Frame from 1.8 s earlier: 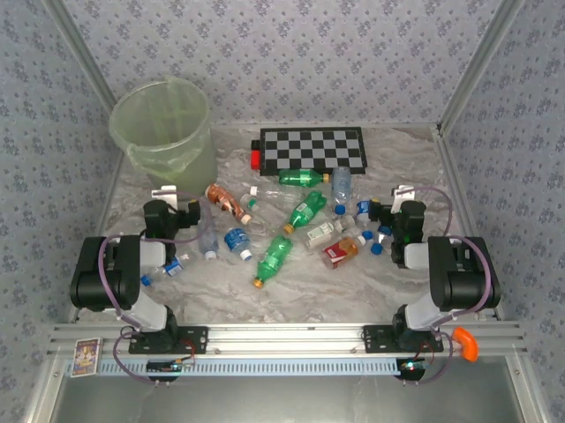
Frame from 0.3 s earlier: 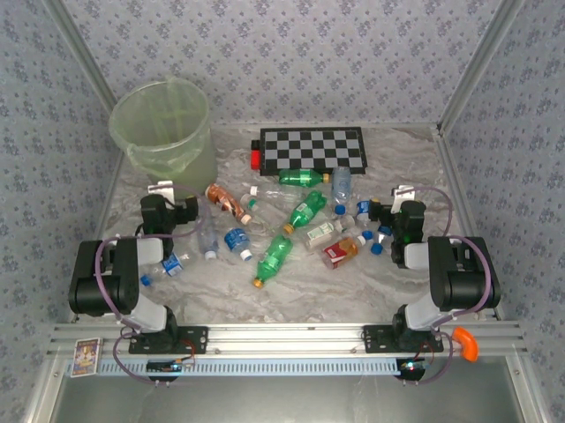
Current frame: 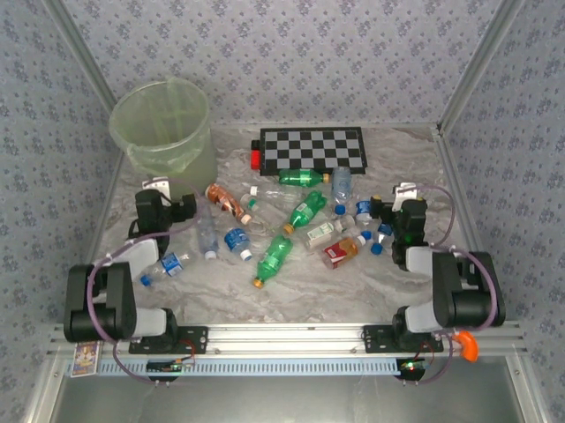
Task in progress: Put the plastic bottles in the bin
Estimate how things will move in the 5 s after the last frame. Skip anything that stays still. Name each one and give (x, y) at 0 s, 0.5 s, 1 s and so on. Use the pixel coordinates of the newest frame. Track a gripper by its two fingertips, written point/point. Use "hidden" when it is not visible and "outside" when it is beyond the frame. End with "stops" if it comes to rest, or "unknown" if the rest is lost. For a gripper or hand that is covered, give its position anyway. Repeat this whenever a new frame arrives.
robot's left gripper: (156, 200)/(186, 196) (153, 208)/(179, 192) (205, 230)/(234, 222) (234, 242)/(265, 245) (213, 237)/(245, 232) (180, 234)/(211, 221) (151, 253)/(168, 223) (151, 256)/(157, 225) (155, 254)/(157, 228) (157, 251)/(159, 226) (158, 249)/(160, 225)
robot's right gripper: (379, 197)/(410, 198) (410, 177)/(438, 194) (363, 172)/(393, 181) (342, 184)/(374, 185) (336, 188)/(368, 187) (321, 189)/(353, 186) (312, 178)/(344, 176) (311, 177)/(343, 174) (314, 175)/(345, 173) stops

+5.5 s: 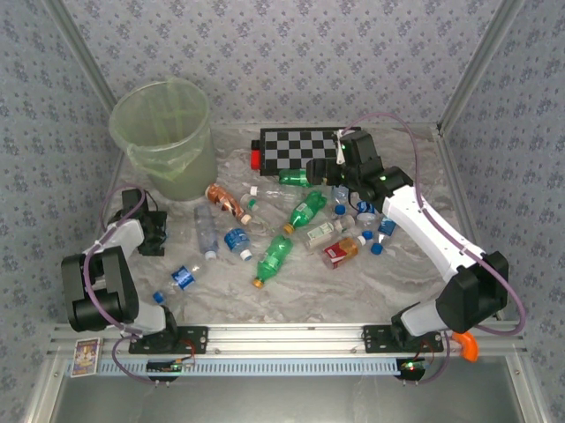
clear bottle with blue label and white cap: (161, 234) (152, 227) (143, 219) (134, 200) (133, 164) (146, 120) (154, 99) hidden hidden hidden hidden
robot's left gripper: (159, 247)/(160, 223) (157, 240)/(158, 224) (141, 237)/(140, 220) (121, 214)/(120, 195) (119, 164)/(129, 146) (120, 95)/(137, 83) (140, 99)/(158, 93) (139, 98)/(168, 89) (129, 122)/(164, 107) (141, 213)/(166, 190) (173, 277)/(177, 246)
robot's right gripper: (314, 168)/(345, 168) (314, 167)/(345, 166) (309, 160)/(341, 159) (296, 147)/(327, 145) (295, 147)/(327, 146) (294, 148)/(325, 145) (292, 140)/(324, 137) (289, 137)/(322, 134) (280, 140)/(312, 136) (275, 155)/(306, 148) (274, 156)/(305, 149)

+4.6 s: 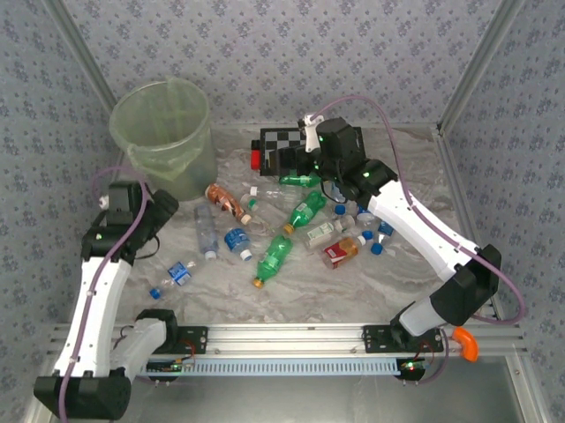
clear bottle with blue label and blue cap: (177, 276) (177, 276) (177, 277) (176, 276) (175, 272) (169, 254) (160, 228) (151, 189) (146, 139) (141, 106) (153, 124)
robot's left gripper: (145, 227)/(166, 203) (175, 283)/(177, 251) (179, 288)/(175, 259) (180, 287)/(174, 261) (177, 284)/(173, 260) (173, 275)/(170, 257) (162, 254)/(159, 235) (144, 196)/(150, 176) (129, 137)/(144, 122) (119, 108)/(135, 94) (130, 119)/(150, 104)

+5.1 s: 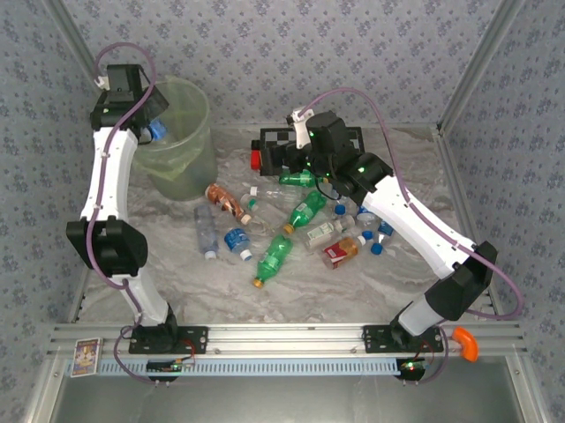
unlabelled bluish bottle with white cap: (206, 229) (206, 229) (206, 229) (206, 229) (205, 229) (204, 230) (203, 219) (204, 190) (204, 160) (171, 125) (147, 104)
robot's left gripper: (128, 119)/(152, 101) (124, 130)/(153, 108) (153, 181)/(182, 165) (177, 227)/(202, 218) (189, 235)/(211, 230) (192, 240)/(213, 236) (196, 245)/(213, 241) (195, 236)/(211, 233) (202, 181)/(219, 177) (167, 136)/(182, 126) (144, 114)/(154, 100)
robot's right gripper: (267, 152)/(299, 142) (264, 157)/(296, 146) (259, 161)/(290, 149) (256, 163)/(287, 151) (259, 162)/(291, 150) (260, 162)/(292, 149) (261, 162)/(293, 149) (261, 162)/(293, 149) (265, 157)/(298, 145) stops

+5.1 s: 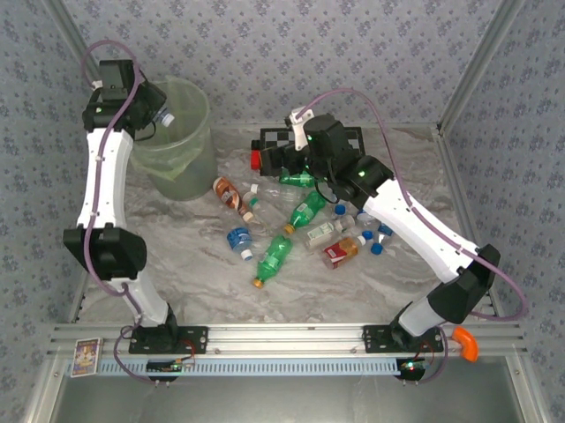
unlabelled bluish bottle with white cap: (143, 100) (159, 117) hidden hidden hidden hidden hidden hidden hidden hidden hidden
brown coffee bottle: (232, 197) (232, 197) (232, 197) (232, 197) (232, 197) (232, 197) (232, 197) (232, 197) (233, 197) (235, 197) (240, 180)
robot's left gripper: (145, 112)/(155, 98) (150, 116)/(163, 96) (147, 121)/(164, 96) (141, 120)/(164, 94) (161, 118)/(185, 96) (213, 154)/(243, 143) (209, 195)/(234, 183) (214, 199)/(234, 187) (217, 200)/(235, 188) (221, 197)/(234, 188) (224, 180)/(237, 172)
robot's right gripper: (267, 151)/(301, 140) (270, 150)/(304, 138) (271, 149)/(305, 138) (272, 148)/(307, 136) (283, 157)/(318, 147) (306, 178)/(341, 170) (307, 178)/(342, 172) (304, 179)/(338, 172) stops

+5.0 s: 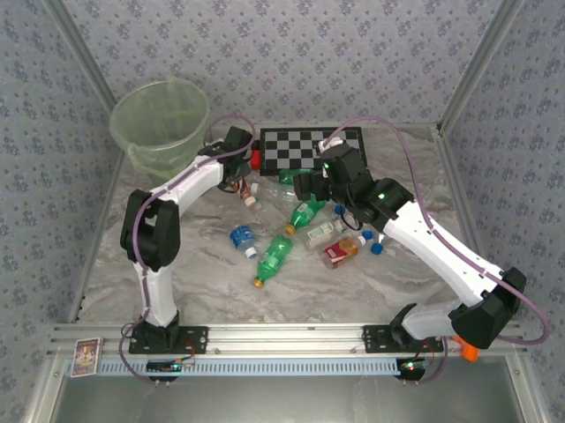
brown coffee bottle: (240, 180) (252, 158) (227, 124) (176, 96) (157, 94) (176, 114) hidden hidden hidden hidden hidden
robot's left gripper: (224, 179)/(237, 170) (238, 152)/(253, 144) (216, 105)/(234, 100) (139, 84)/(159, 76) (148, 90)/(166, 86) (162, 110)/(179, 106) (153, 107)/(186, 100) (154, 105)/(187, 97) (183, 121)/(213, 113) (210, 183)/(237, 173) (234, 205)/(252, 190)
robot's right gripper: (302, 179)/(337, 172) (297, 174)/(332, 167) (282, 162)/(316, 153) (274, 159)/(308, 149) (272, 160)/(307, 150) (272, 159)/(306, 149) (270, 160)/(304, 150) (268, 161)/(303, 151) (270, 166)/(304, 156) (292, 174)/(326, 166) (310, 176)/(344, 171)

